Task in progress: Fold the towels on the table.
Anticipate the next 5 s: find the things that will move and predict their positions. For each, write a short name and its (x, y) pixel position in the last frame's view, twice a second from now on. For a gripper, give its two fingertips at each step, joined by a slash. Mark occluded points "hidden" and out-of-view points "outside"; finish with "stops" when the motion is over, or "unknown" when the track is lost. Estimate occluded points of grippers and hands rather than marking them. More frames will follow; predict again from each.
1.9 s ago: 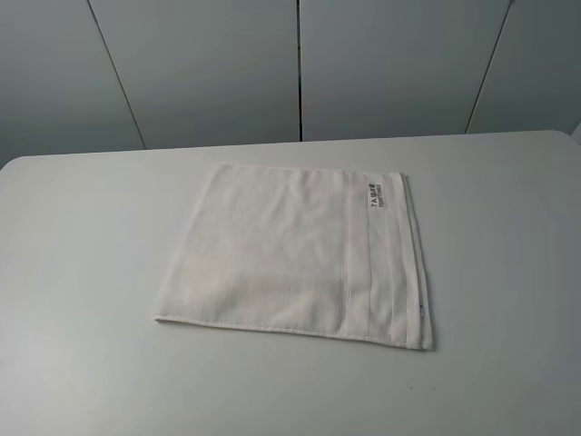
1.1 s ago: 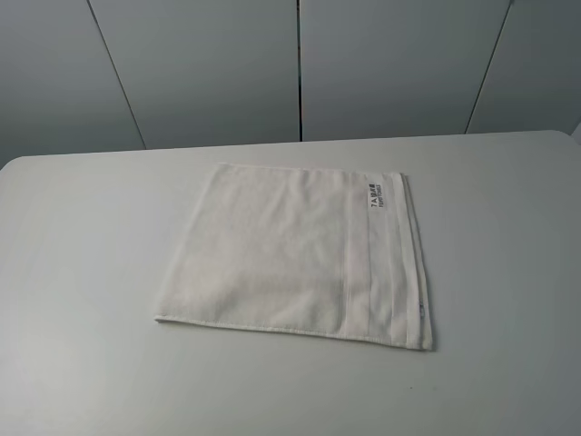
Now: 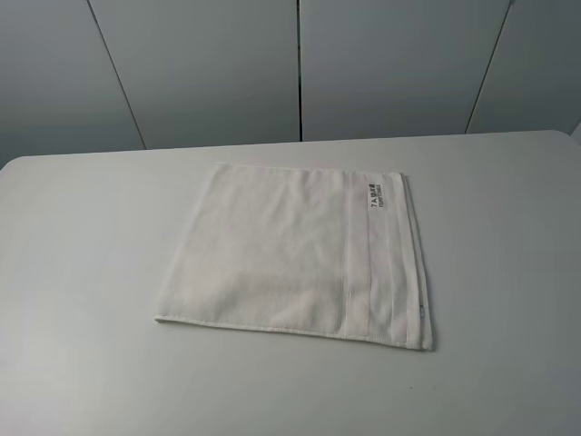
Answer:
left gripper: outside outside outside outside outside (42, 217)/(47, 222) (86, 298)/(109, 299) (117, 342)/(150, 339) (130, 344)/(160, 340) (137, 351)/(166, 347) (140, 351)/(167, 347)
right gripper: outside outside outside outside outside (497, 213)/(504, 222) (449, 257)/(458, 261) (419, 284)/(429, 286) (416, 292)/(427, 294) (420, 299)/(432, 298) (423, 313)/(438, 309)

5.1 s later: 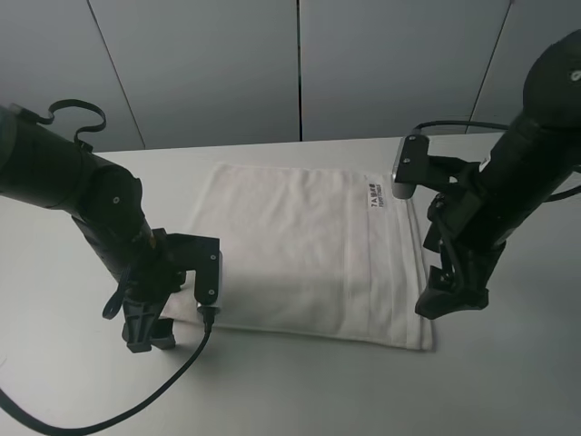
white towel: (298, 254) (298, 254) (298, 254) (298, 254) (298, 254) (299, 255) (300, 256) (300, 255) (300, 263) (305, 254) (310, 244)
left gripper: (140, 351)/(167, 347) (140, 351)/(168, 346) (140, 350)/(168, 346) (141, 349)/(169, 345) (142, 349)/(169, 344) (142, 348)/(170, 340) (146, 343)/(174, 317) (148, 340)/(177, 310) (129, 342)/(159, 312) (155, 305)/(175, 279) (181, 268)/(192, 246)
right gripper: (423, 315)/(439, 311) (417, 360)/(436, 352) (417, 364)/(436, 355) (418, 368)/(436, 359) (419, 372)/(434, 362) (424, 359)/(404, 332) (422, 359)/(402, 328) (422, 359)/(402, 328) (433, 379)/(413, 352) (415, 335)/(405, 313) (396, 292)/(396, 274)

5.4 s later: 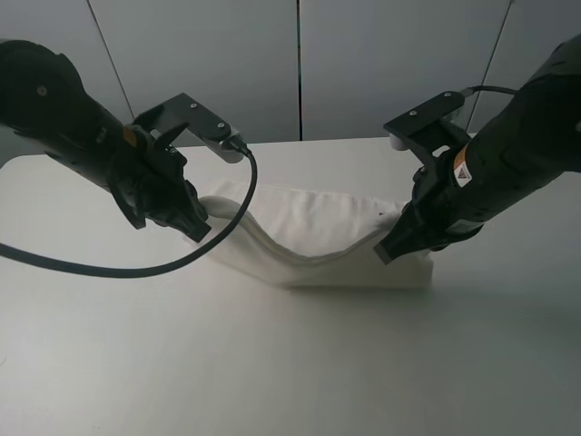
white towel: (313, 236) (307, 220) (309, 204) (306, 216) (314, 215) (319, 219) stops
left gripper: (202, 238)/(205, 220) (197, 199)/(199, 188) (202, 178)/(202, 169) (213, 188)/(213, 180) (213, 183)/(213, 175) (212, 177)/(194, 184) (214, 184)/(194, 192) (196, 187)/(160, 186) (198, 189)/(157, 186) (206, 196)/(167, 194) (209, 207)/(172, 204)
right gripper: (381, 257)/(389, 243) (374, 214)/(382, 206) (377, 192)/(383, 185) (371, 205)/(378, 199) (375, 196)/(381, 191) (374, 188)/(396, 204) (373, 181)/(388, 201) (375, 185)/(390, 205) (382, 186)/(431, 190) (386, 201)/(457, 196) (385, 209)/(455, 205)

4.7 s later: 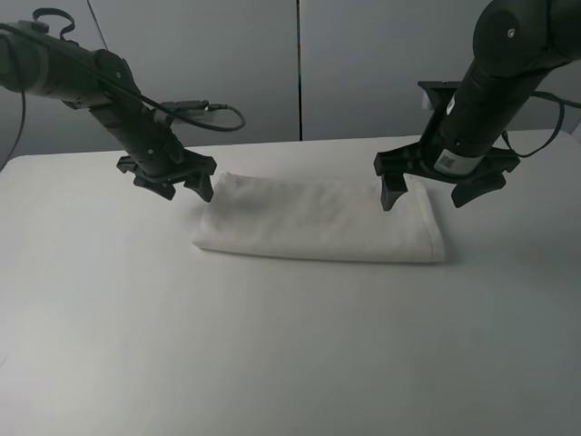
left gripper: (209, 201)/(170, 199) (207, 206)/(170, 203) (202, 204)/(167, 199) (215, 202)/(177, 191) (212, 203)/(174, 190) (212, 208)/(173, 195) (213, 214)/(175, 202) stops
right gripper: (387, 210)/(457, 206) (385, 208)/(454, 204) (384, 207)/(453, 202) (385, 209)/(453, 200) (384, 213)/(452, 204) (386, 219)/(453, 212) (389, 225)/(455, 221) (388, 230)/(452, 226) (384, 231)/(443, 226) (380, 232)/(434, 225) (374, 220)/(417, 212)

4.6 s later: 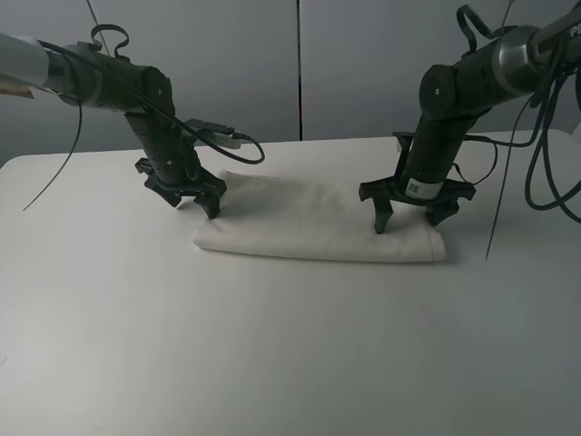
white towel: (319, 220) (312, 218) (306, 216) (300, 214) (280, 210) (268, 210) (263, 210) stops
left gripper: (213, 218)/(175, 206) (214, 218)/(176, 207) (215, 218)/(176, 207) (215, 218)/(177, 208) (215, 218)/(177, 208) (215, 218)/(177, 208) (215, 213)/(177, 203) (215, 199)/(176, 187) (214, 190)/(175, 177) (208, 178)/(170, 165) (183, 106)/(138, 90)
right gripper: (379, 233)/(433, 225) (373, 218)/(414, 210) (366, 204)/(396, 195) (360, 189)/(377, 180) (315, 176)/(333, 170) (279, 174)/(297, 172) (257, 180)/(276, 178) (243, 167)/(271, 175) (223, 152)/(274, 177) (231, 158)/(282, 171) (278, 106)/(305, 100)

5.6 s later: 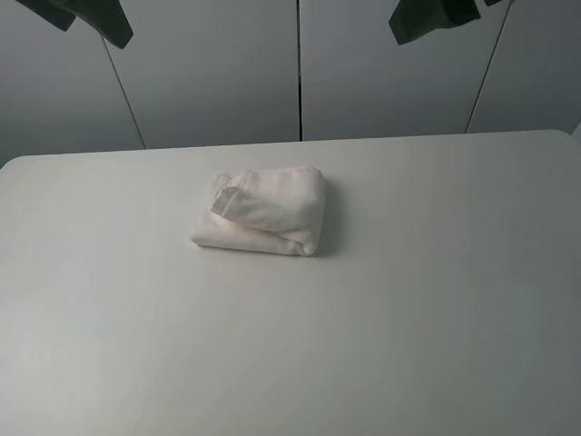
right gripper: (399, 42)/(450, 25) (501, 160)/(526, 163) (563, 232)/(572, 245) outside outside outside outside outside outside outside outside

